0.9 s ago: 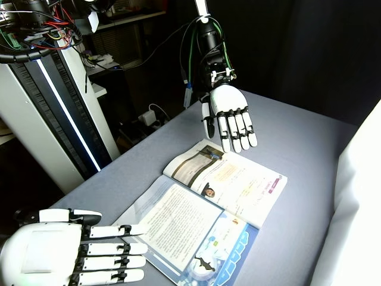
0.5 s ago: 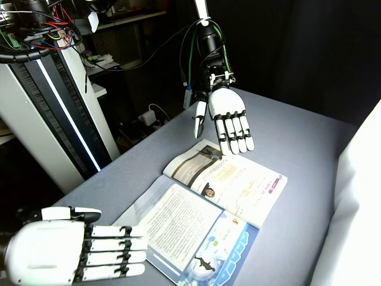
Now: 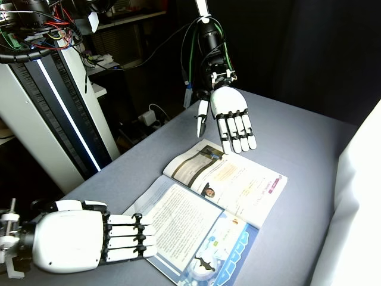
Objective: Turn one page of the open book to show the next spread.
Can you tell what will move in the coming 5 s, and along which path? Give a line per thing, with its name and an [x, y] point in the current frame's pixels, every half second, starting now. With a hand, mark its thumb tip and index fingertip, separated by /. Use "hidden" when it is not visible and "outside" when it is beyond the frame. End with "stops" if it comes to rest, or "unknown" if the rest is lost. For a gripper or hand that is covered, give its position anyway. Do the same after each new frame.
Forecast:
printed book page: [188, 231] [188, 231] [189, 231] [194, 228] [203, 218] [214, 203] [223, 188] [230, 176] [228, 178] [225, 180] [224, 181]
left robot hand: [107, 207]/[152, 220] [108, 211]/[152, 226] [111, 215]/[153, 229] [118, 212]/[161, 225] [133, 202]/[175, 211] [151, 179]/[193, 182] [168, 151]/[211, 147] [178, 132]/[222, 124] [159, 152]/[206, 151] [140, 172]/[191, 177] [117, 191]/[165, 208]
right robot hand: [199, 137]/[227, 153] [200, 136]/[229, 152] [201, 136]/[230, 152] [203, 133]/[232, 149] [206, 129]/[237, 143] [209, 126]/[241, 136] [211, 123]/[243, 131] [213, 121]/[245, 128] [211, 122]/[244, 128] [210, 123]/[243, 129] [206, 128]/[239, 135]

